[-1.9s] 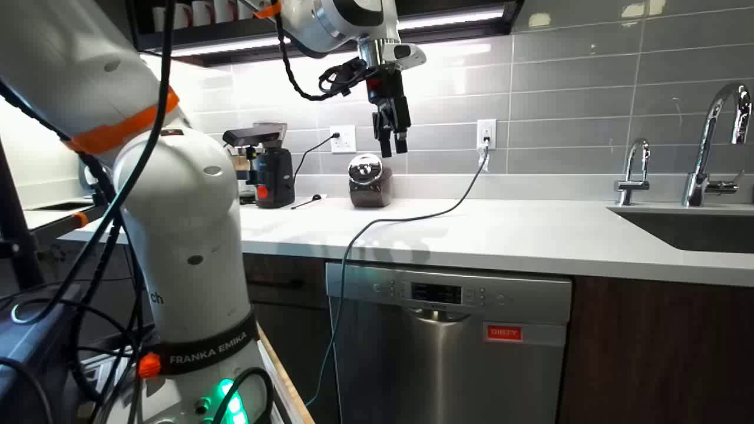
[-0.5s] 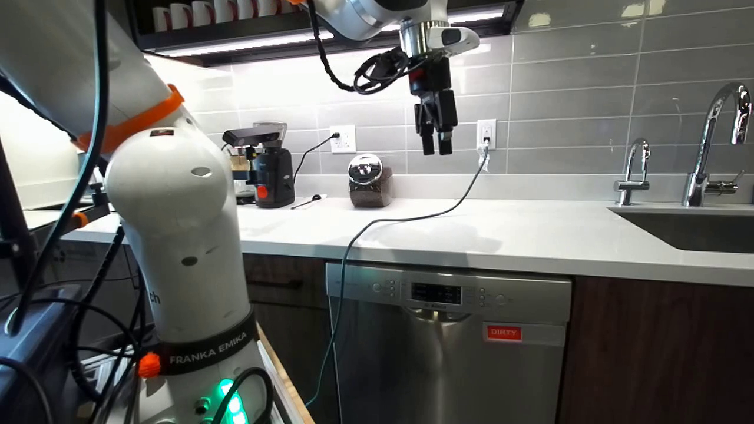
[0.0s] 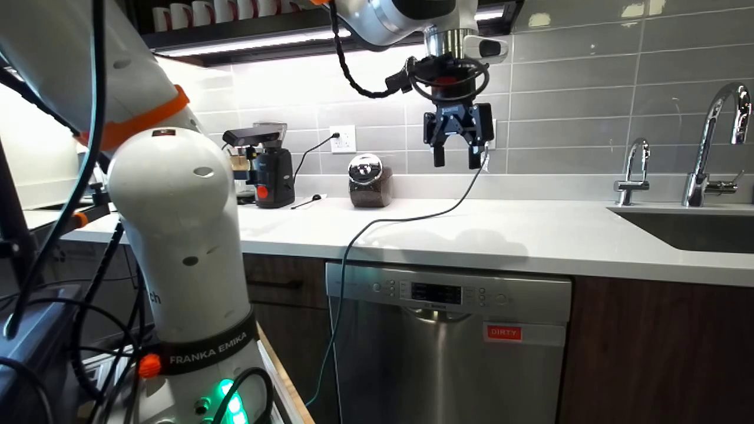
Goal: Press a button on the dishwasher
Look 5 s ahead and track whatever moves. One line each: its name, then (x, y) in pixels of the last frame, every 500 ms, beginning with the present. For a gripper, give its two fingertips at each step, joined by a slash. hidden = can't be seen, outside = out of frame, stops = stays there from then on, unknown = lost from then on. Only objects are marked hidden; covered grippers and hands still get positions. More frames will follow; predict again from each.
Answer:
gripper: (475, 168)/(442, 167) (489, 175)/(447, 176) (490, 174)/(447, 175) (487, 198)/(442, 196) (499, 226)/(450, 225) (504, 240)/(455, 239) (502, 247)/(453, 244) (501, 260)/(455, 255) (497, 276)/(452, 270) (499, 286)/(455, 280) (493, 295)/(466, 291)

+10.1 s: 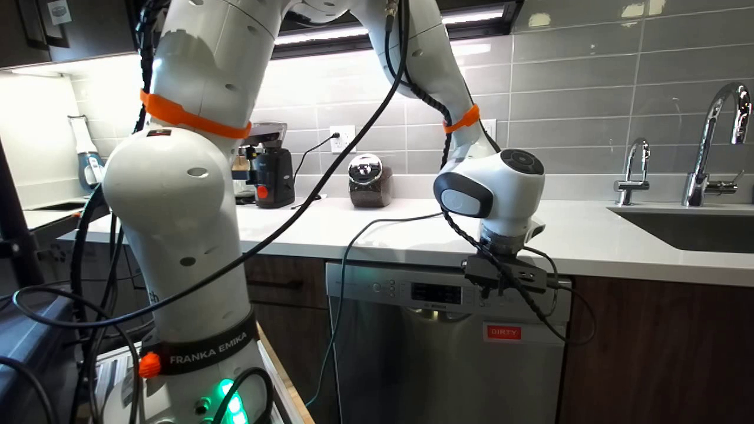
gripper: (484, 296)/(484, 296) (485, 297)/(485, 297) (490, 303)/(489, 303) (503, 308)/(479, 303) (514, 306)/(471, 298) (512, 299)/(468, 292) (508, 287)/(463, 279) (503, 270)/(458, 264) (499, 257)/(454, 253) (500, 245)/(455, 243) (502, 235)/(457, 234)

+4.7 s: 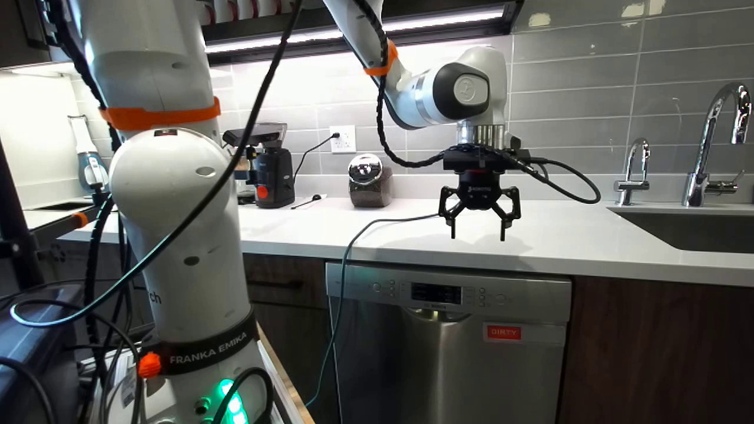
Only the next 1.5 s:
gripper: (501, 240)/(456, 239) (502, 231)/(457, 231) stops

